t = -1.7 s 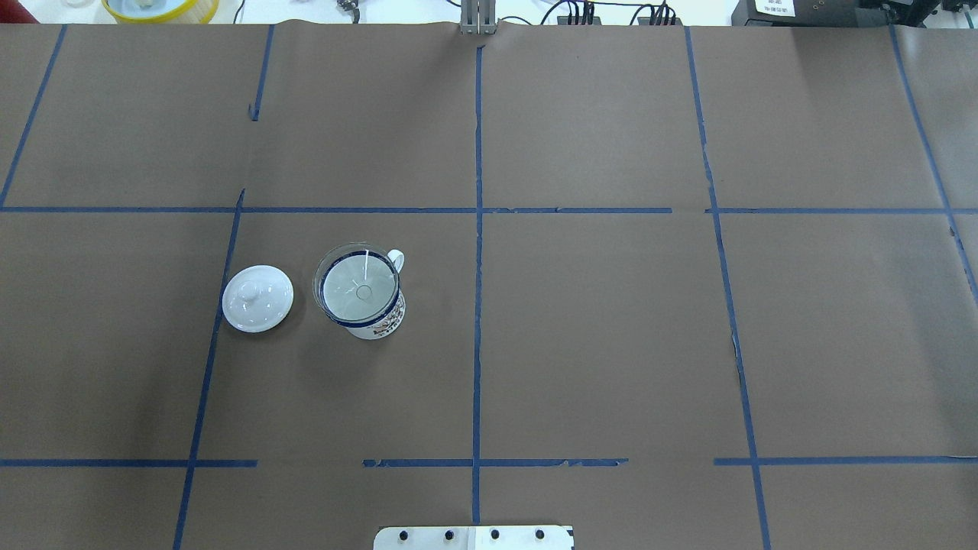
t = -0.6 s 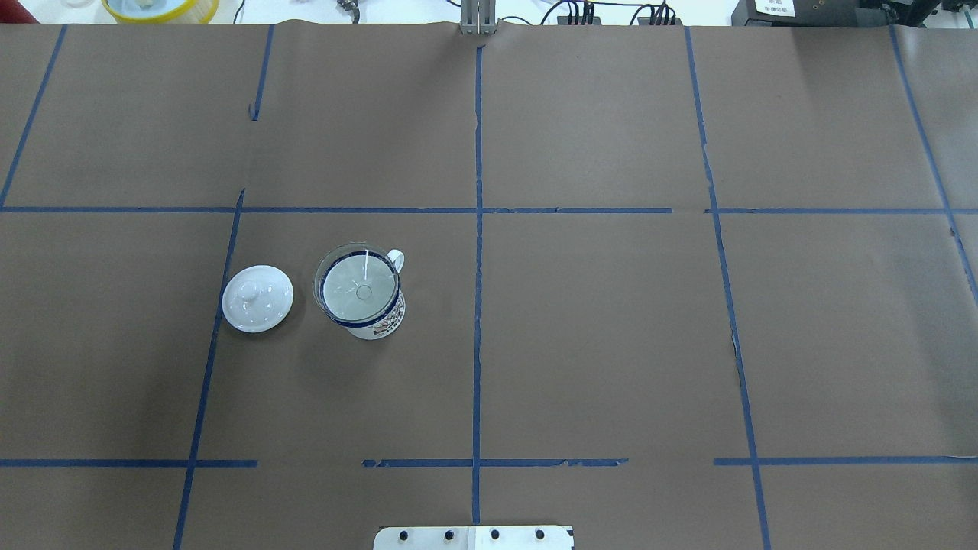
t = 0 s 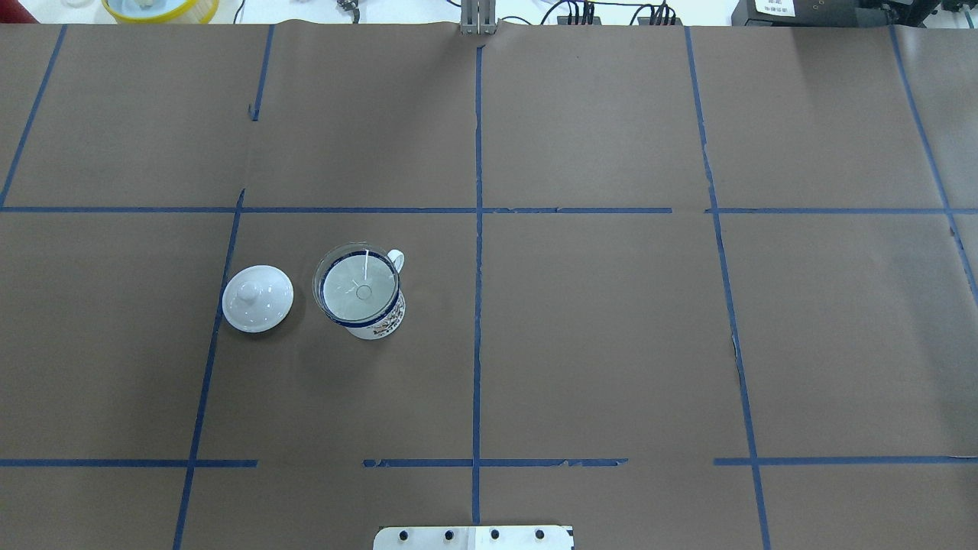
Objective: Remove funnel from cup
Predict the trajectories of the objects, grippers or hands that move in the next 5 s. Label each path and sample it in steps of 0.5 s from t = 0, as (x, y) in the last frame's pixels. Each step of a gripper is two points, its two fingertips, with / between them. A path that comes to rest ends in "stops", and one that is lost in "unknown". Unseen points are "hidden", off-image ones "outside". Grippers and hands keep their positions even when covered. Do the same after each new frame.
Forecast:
robot's left gripper: outside outside (83, 136)/(159, 139) (149, 171)/(220, 179) (217, 227)/(284, 234) (267, 264)/(331, 266) (293, 276)/(335, 275) (311, 278)/(323, 278) (317, 283)/(325, 283) stops

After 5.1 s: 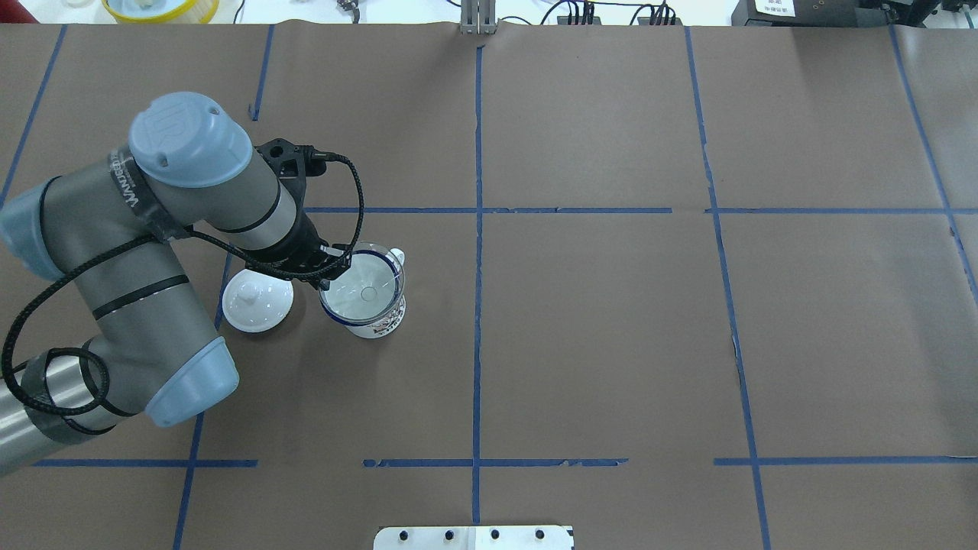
clear funnel: (362, 283) (335, 248) (307, 209) (289, 151) (296, 88) (291, 47) (294, 58) (305, 75) (313, 87) (308, 104) (300, 136)
robot's left gripper: (322, 283)/(325, 283) (302, 256)/(305, 256) (261, 210)/(264, 210) (247, 144)/(250, 145) (255, 78)/(258, 79) (251, 39)/(254, 40) (255, 47)/(257, 48) (267, 68)/(270, 69) (277, 73)/(279, 74) (269, 84)/(272, 85) (265, 122)/(268, 123)

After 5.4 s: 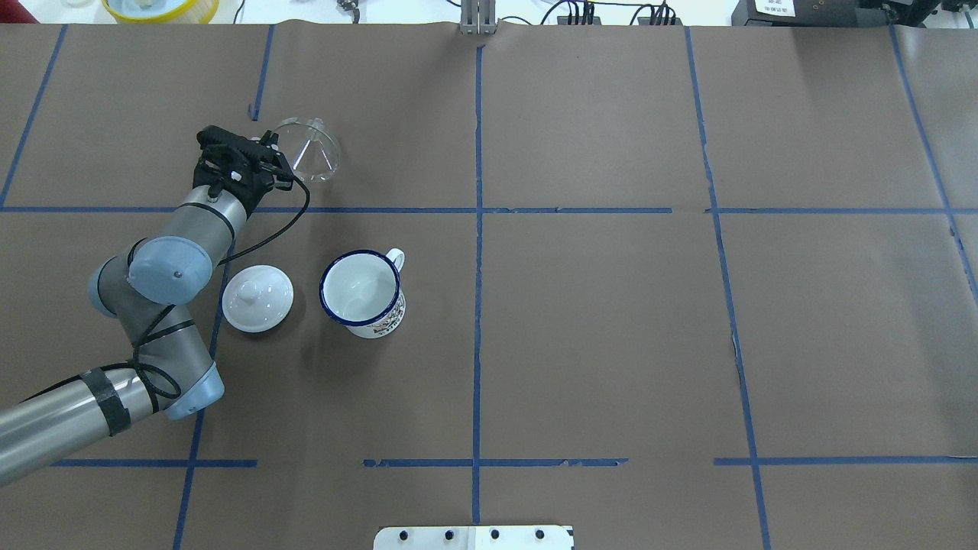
robot's left gripper: (272, 136)/(274, 137) (271, 138)/(283, 143) (249, 133)/(300, 156) (259, 124)/(311, 153) (212, 143)/(262, 176) (192, 187)/(239, 203) (210, 198)/(268, 200) (214, 208)/(274, 209) (214, 241)/(272, 242) (222, 279)/(278, 277) (233, 289)/(279, 287)

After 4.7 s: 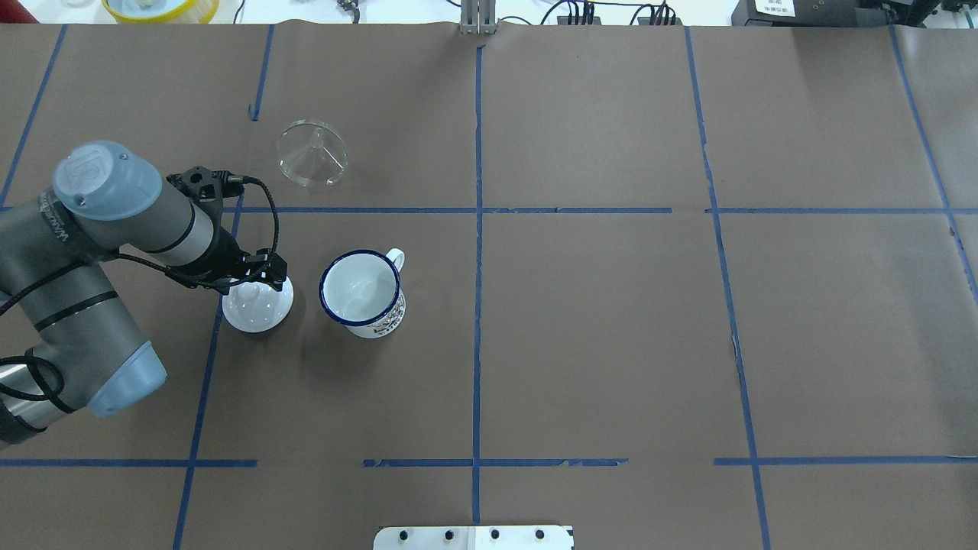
white lid with knob: (257, 298) (264, 298) (264, 298) (264, 298) (253, 281) (240, 262) (228, 244) (267, 250) (324, 275) (354, 285) (359, 284)
robot's left gripper: (225, 287)/(280, 284) (244, 289)/(273, 287) (244, 288)/(273, 287) (244, 290)/(272, 288) (248, 290)/(270, 288) (241, 286)/(264, 285) (207, 237)/(233, 237) (246, 237)/(274, 235) (311, 268)/(338, 264) (338, 274)/(363, 270) (343, 273)/(367, 270)

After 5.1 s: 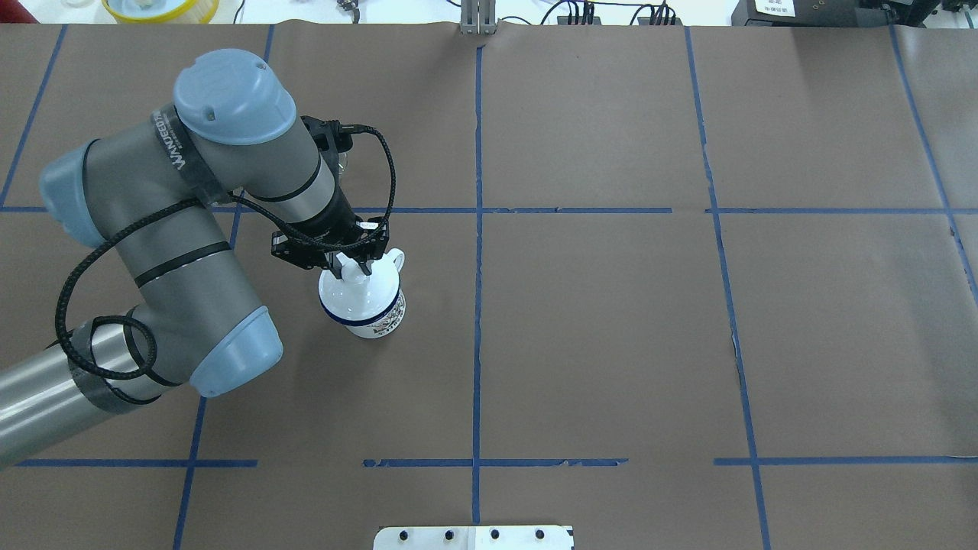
robot's left gripper: (342, 273)/(367, 270) (342, 271)/(366, 268) (343, 270)/(367, 267) (342, 272)/(366, 269) (335, 271)/(372, 267) (320, 268)/(384, 261) (289, 228)/(355, 223) (161, 121)/(230, 127) (20, 72)/(84, 96) outside outside

